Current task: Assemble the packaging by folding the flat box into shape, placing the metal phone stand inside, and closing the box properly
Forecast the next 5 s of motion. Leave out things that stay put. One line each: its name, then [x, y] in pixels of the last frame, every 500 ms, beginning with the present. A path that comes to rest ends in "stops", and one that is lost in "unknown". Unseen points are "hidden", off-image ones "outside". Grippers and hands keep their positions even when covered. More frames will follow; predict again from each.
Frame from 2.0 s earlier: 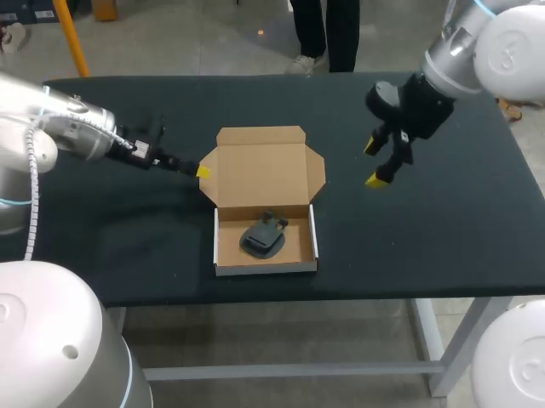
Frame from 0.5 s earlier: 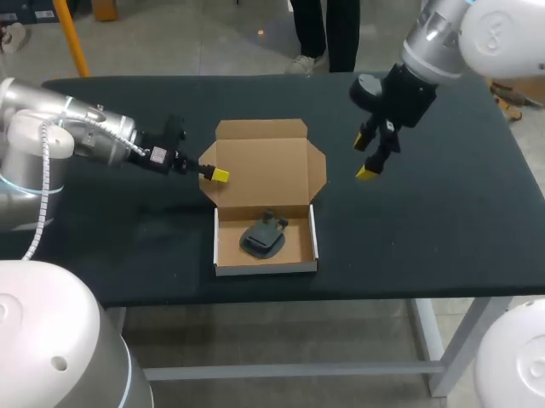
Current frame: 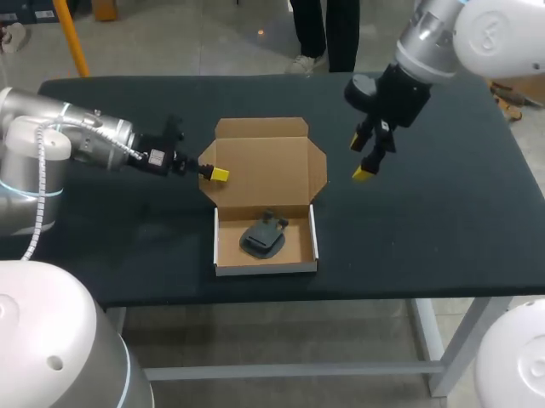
cardboard mailer box: [263, 196] [264, 196] [264, 195] [263, 195] [263, 195] [263, 196] [264, 201] [265, 205] [266, 208] stops
robot's left gripper: [221, 173] [223, 172] [224, 172] [221, 174] [221, 174] [220, 174] [220, 179] [221, 182] stops
robot's right gripper: [359, 159] [357, 159] [356, 159] [355, 158] [355, 145] [352, 139] [351, 138] [351, 138] [349, 137] [340, 131] [313, 109]

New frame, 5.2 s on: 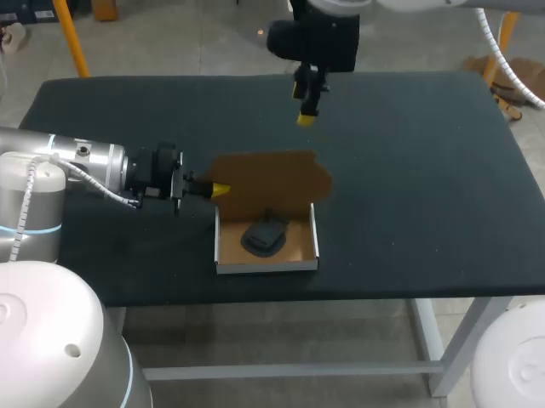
robot's right gripper: [302, 105] [281, 112] [269, 124] [268, 137] [268, 146] [267, 152] [266, 156] [263, 159] stops

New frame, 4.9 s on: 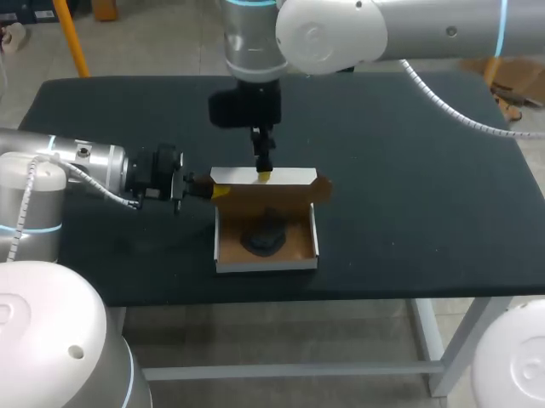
cardboard mailer box: [265, 218] [265, 216] [266, 214] [266, 214] [266, 215] [266, 216] [265, 219] [265, 223] [265, 226] stops
robot's left gripper: [222, 186] [222, 186] [222, 186] [222, 186] [222, 186] [222, 186] [220, 188] [221, 194] [220, 197] [222, 198] [220, 202]
robot's right gripper: [262, 161] [264, 163] [263, 163] [261, 154] [273, 125] [276, 124] [285, 124] [295, 128] [303, 135] [304, 136] [312, 143]

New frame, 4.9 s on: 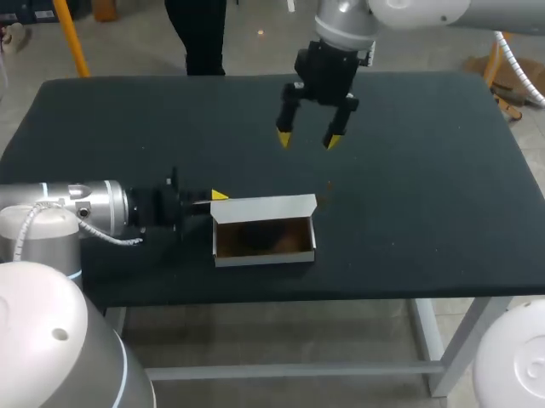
robot's left gripper: [220, 200] [220, 206] [221, 210] [222, 211] [222, 212] [222, 213] [222, 215] [221, 216] [212, 216] [187, 219] [166, 208]
robot's right gripper: [309, 141] [320, 156] [321, 158] [320, 177] [319, 195] [319, 200] [318, 204] [319, 207] stops

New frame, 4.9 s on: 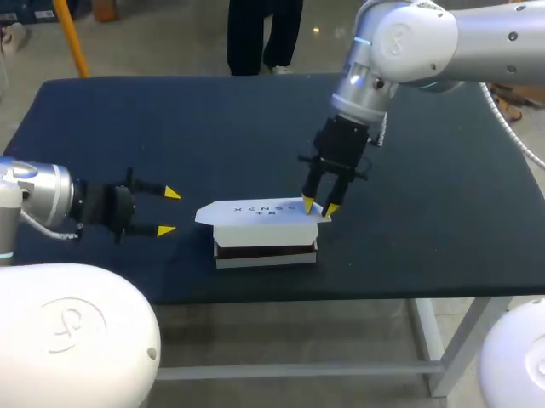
robot's left gripper: [169, 211] [173, 206] [179, 181] [187, 172] [190, 171] [199, 180] [200, 186] [204, 188] [211, 200] [211, 206] [213, 214]

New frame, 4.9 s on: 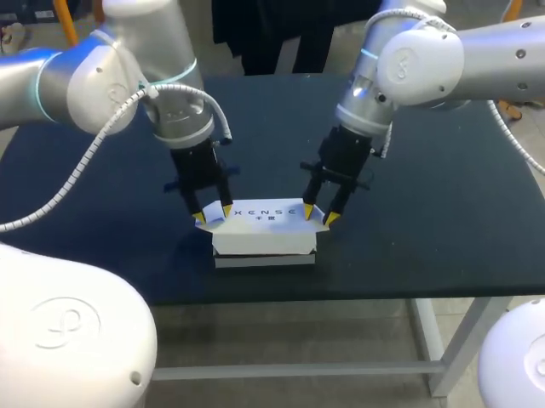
robot's left gripper: [212, 212] [212, 221] [214, 227] [215, 230] [216, 232] [213, 237] stops
robot's right gripper: [320, 218] [320, 220] [319, 222] [320, 225] [320, 230] [321, 232] [322, 231] [324, 230] [324, 230] [325, 231] [335, 232]

